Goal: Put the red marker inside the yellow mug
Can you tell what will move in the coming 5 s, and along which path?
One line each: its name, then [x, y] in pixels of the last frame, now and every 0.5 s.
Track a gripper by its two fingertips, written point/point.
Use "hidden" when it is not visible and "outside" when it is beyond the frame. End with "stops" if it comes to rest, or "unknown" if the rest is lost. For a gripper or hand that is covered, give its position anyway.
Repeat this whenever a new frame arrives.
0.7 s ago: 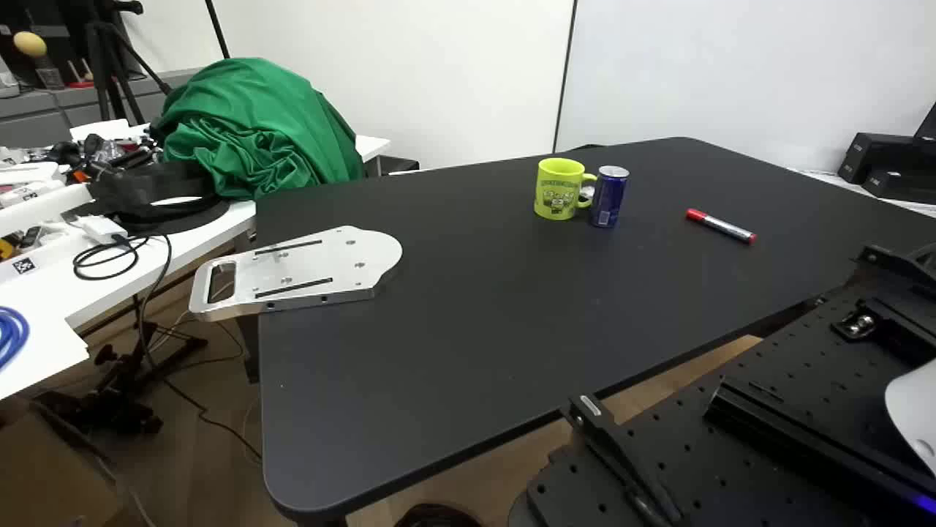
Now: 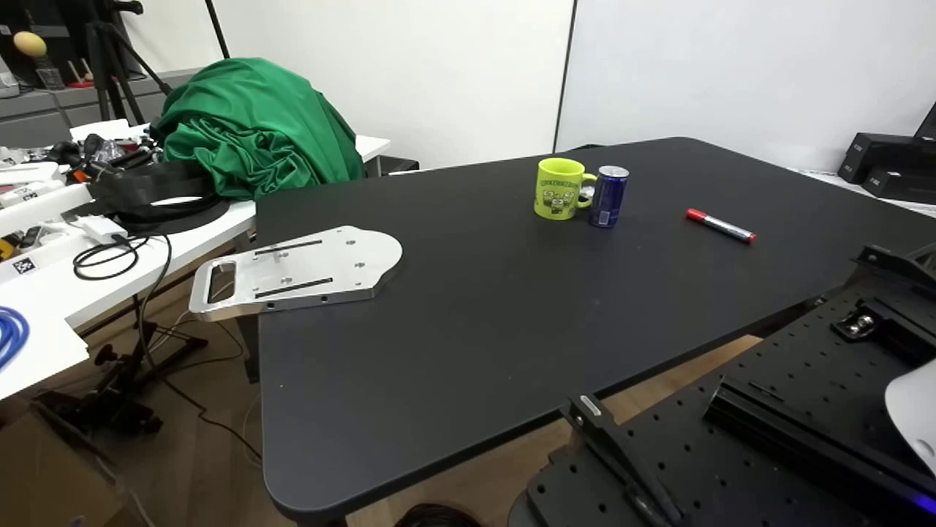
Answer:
gripper: outside outside outside outside [785, 26]/[762, 29] [777, 77]/[754, 81] [776, 76]/[752, 80] [758, 140]/[736, 146] [752, 187]/[728, 196] [742, 203]/[718, 214] [723, 217]/[707, 225]

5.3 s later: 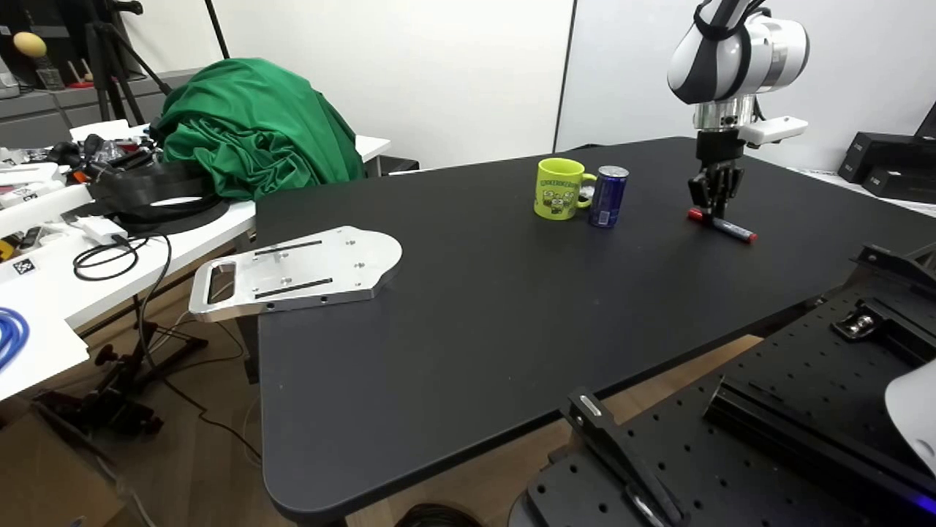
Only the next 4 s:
red marker: [722, 225] [733, 203] [744, 181] [690, 130] [616, 102] [568, 101] [559, 125] [559, 178] [559, 189]
gripper: [717, 220]/[708, 223] [746, 212]/[737, 213] [741, 187]/[730, 186] [687, 141]/[676, 137] [610, 107]/[601, 102] [568, 116]/[561, 112] [561, 141]/[555, 137] [564, 159]/[550, 151] [580, 114]/[551, 95]

